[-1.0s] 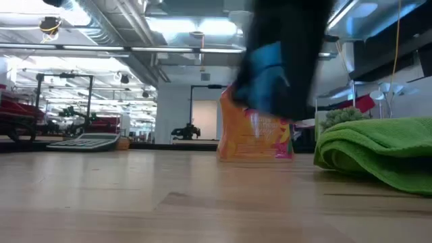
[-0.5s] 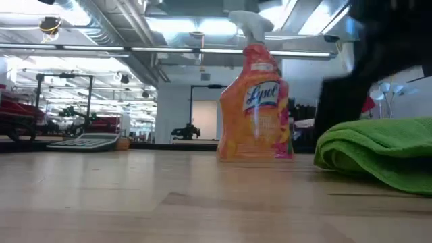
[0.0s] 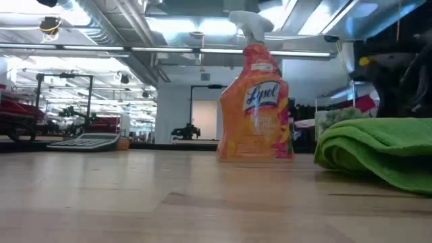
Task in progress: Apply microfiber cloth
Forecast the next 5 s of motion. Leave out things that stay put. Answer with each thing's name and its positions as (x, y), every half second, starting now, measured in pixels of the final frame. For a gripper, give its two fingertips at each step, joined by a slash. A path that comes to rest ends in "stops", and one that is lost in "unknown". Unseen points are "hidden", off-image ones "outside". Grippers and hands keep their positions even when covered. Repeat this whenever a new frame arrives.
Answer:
left black gripper: outside outside outside outside (131, 51)/(90, 76) (132, 58)/(93, 85) (131, 63)/(94, 91) (124, 61)/(87, 88) (116, 59)/(80, 86) stops
right black gripper: (385, 147)/(412, 153) (391, 109)/(419, 122) (398, 39)/(423, 53) (362, 50)/(382, 71) (341, 56)/(359, 82) (340, 54)/(359, 82) (340, 54)/(360, 83) (337, 59)/(362, 87) (335, 63)/(364, 90) stops

